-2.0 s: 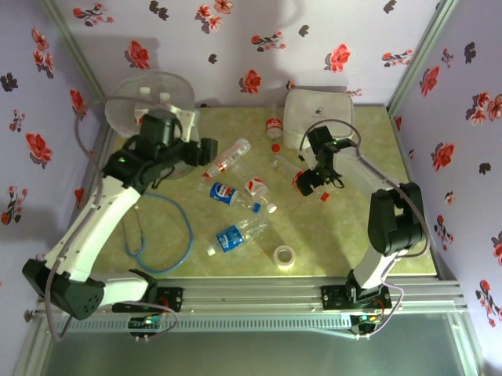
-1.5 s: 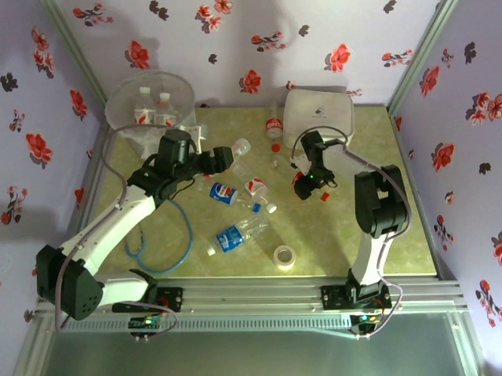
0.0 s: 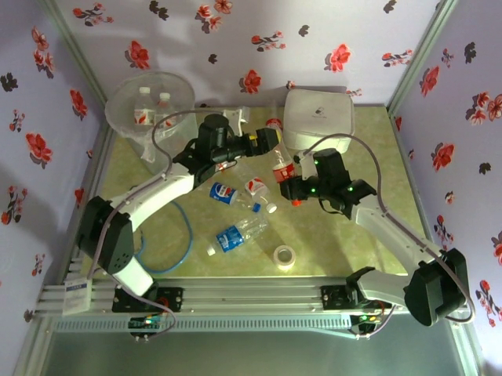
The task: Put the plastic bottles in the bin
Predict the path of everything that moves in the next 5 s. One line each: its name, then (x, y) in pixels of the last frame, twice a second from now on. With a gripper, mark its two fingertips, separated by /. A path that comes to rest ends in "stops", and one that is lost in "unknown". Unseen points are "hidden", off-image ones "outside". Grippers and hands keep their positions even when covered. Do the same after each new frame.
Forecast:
red-label cola bottle: (282, 167) (281, 166) (224, 125) (167, 84) (159, 97) (173, 123) (177, 129) (177, 130) (179, 133) stops
robot's left gripper: (261, 140)/(279, 136) (270, 136)/(281, 133) (255, 103)/(268, 102) (129, 29)/(148, 26) (145, 68)/(162, 66) (165, 100)/(180, 100) (166, 100)/(186, 100) (164, 90)/(183, 91) (173, 95)/(183, 95) (165, 89)/(185, 89) (169, 121)/(198, 123)
robot's right gripper: (282, 186)/(293, 182) (280, 186)/(291, 182) (284, 180)/(309, 172) (294, 180)/(321, 174) (296, 183)/(323, 178) (294, 186)/(321, 181) (295, 186)/(321, 182) (302, 182)/(329, 182) (302, 182)/(329, 183) (298, 174)/(323, 179) (273, 156)/(292, 159)

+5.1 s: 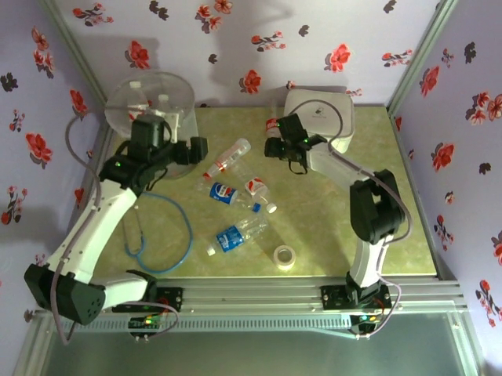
red-label cola bottle: (274, 125) (274, 125) (272, 121) (273, 134) (273, 146) (271, 155) (265, 155) (265, 150) (204, 103) (163, 91) (162, 113)
robot's left gripper: (175, 141)/(203, 142) (189, 158)/(214, 155) (189, 157)/(214, 154) (188, 155)/(213, 152) (203, 134)/(226, 127) (239, 131)/(260, 122) (251, 129)/(269, 121) (254, 123)/(266, 118) (212, 60)/(228, 58) (121, 43)/(143, 43) (153, 89)/(170, 88)
robot's right gripper: (271, 149)/(288, 152) (273, 141)/(286, 143) (272, 140)/(282, 142) (272, 146)/(279, 147) (278, 173)/(285, 173) (277, 189)/(284, 188) (272, 192)/(278, 190) (269, 191)/(279, 188) (274, 183)/(298, 177) (276, 188)/(301, 183) (279, 189)/(303, 186)

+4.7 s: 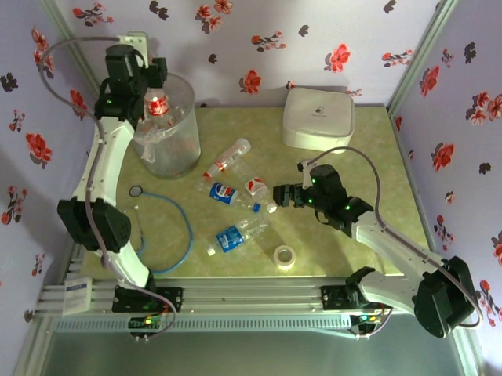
red-label cola bottle: (155, 97) (167, 123) (173, 130) (173, 130) (175, 139) stops
blue-label water bottle with white cap: (238, 234) (238, 234) (238, 234) (238, 234) (238, 234) (238, 234) (238, 234) (238, 234) (242, 223) (247, 204) (260, 165)
robot's left gripper: (137, 60)/(157, 60) (155, 91)/(173, 90) (145, 71)/(163, 70) (167, 95)/(175, 95) (167, 108)/(180, 107) (158, 96)/(187, 96) (199, 179)/(226, 182) (223, 220)/(246, 234) (232, 232)/(245, 242) (237, 199)/(250, 204) (258, 166)/(266, 165)
robot's right gripper: (277, 189)/(302, 185) (278, 190)/(303, 187) (276, 192)/(301, 189) (276, 192)/(301, 189) (276, 195)/(301, 192) (265, 201)/(283, 195) (268, 205)/(284, 194) (295, 187)/(316, 189) (298, 187)/(318, 194) (287, 187)/(302, 190) (265, 200)/(275, 194)

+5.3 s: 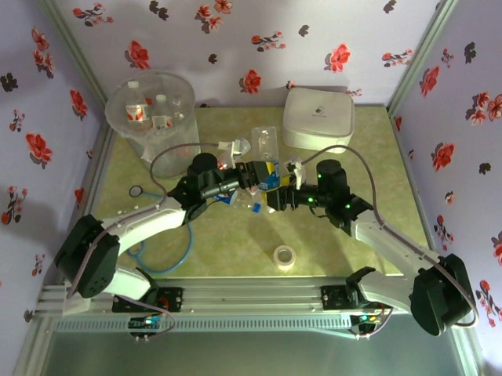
blue-label water bottle with white cap: (267, 165) (266, 165) (264, 176) (262, 172) (183, 81) (146, 97) (158, 125) (160, 125) (162, 125) (164, 132) (169, 142)
robot's left gripper: (266, 167)/(273, 166) (264, 163)/(276, 161) (258, 145)/(273, 145) (255, 143)/(265, 144) (162, 49)/(178, 50) (126, 70)/(143, 69) (145, 105)/(159, 104) (132, 85)/(161, 85) (143, 72)/(158, 72) (152, 95)/(152, 95) (164, 114)/(164, 114)
robot's right gripper: (263, 194)/(272, 185) (265, 191)/(271, 184) (266, 202)/(272, 196) (263, 205)/(277, 190) (273, 191)/(293, 179) (272, 192)/(293, 182) (273, 193)/(294, 183) (273, 193)/(294, 184) stops

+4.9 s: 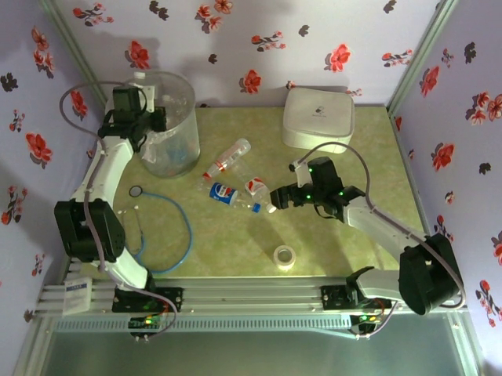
white-cap bottle with red and white label: (253, 184) (253, 184) (253, 184) (253, 183) (255, 179) (278, 173) (269, 177) (258, 169) (218, 131) (177, 93) (127, 89)
robot's left gripper: (162, 114)/(162, 114) (160, 112)/(170, 112) (135, 99)/(162, 98) (142, 132)/(168, 127) (183, 173)/(205, 167) (213, 156)/(229, 146) (239, 154)/(256, 144) (245, 151)/(257, 143) (246, 144)/(255, 139) (182, 66)/(195, 62) (83, 53)/(105, 48)
robot's right gripper: (273, 195)/(295, 187) (275, 194)/(297, 187) (266, 191)/(283, 186) (254, 190)/(273, 186) (256, 193)/(272, 189) (280, 189)/(293, 187) (270, 193)/(281, 190) (268, 192)/(279, 189) (262, 192)/(284, 186) (267, 190)/(291, 184) (267, 193)/(292, 187)

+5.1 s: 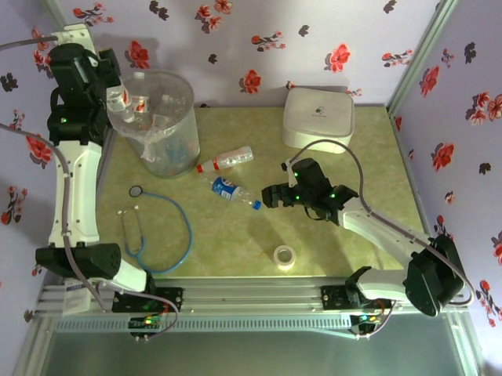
blue-label water bottle with white cap: (169, 143) (171, 145) (171, 146) (171, 147) (171, 149) (172, 152) stops
white-cap bottle with red and white label: (116, 92) (140, 123) (147, 135) (149, 142) (150, 144) (151, 147) stops
Pepsi bottle with blue cap: (229, 190) (230, 190) (230, 190) (230, 190) (229, 190) (229, 191) (229, 191) (229, 191) (229, 191) (239, 188) (251, 184)
white-cap bottle with red and white label: (138, 107) (139, 107) (134, 103) (129, 100) (130, 103) (132, 105) stops
white-cap bottle with red and white label: (164, 124) (163, 124) (160, 127) (157, 129) (157, 131) (158, 134) stops
robot's left gripper: (81, 57)/(103, 53) (127, 97)/(144, 96) (131, 100)/(147, 100) (141, 120)/(156, 119) (131, 102)/(154, 101) (149, 118)/(152, 118) (144, 120)/(159, 119) (145, 117)/(175, 115) (178, 170)/(200, 160) (189, 178)/(205, 162) (199, 170)/(214, 155)
robot's right gripper: (267, 193)/(292, 187) (268, 194)/(293, 188) (267, 194)/(292, 188) (267, 194)/(292, 188) (267, 195)/(292, 189) (267, 196)/(292, 190) (266, 198)/(290, 190) (255, 198)/(276, 184) (240, 205)/(257, 189) (241, 203)/(250, 194) (262, 199)/(271, 191)

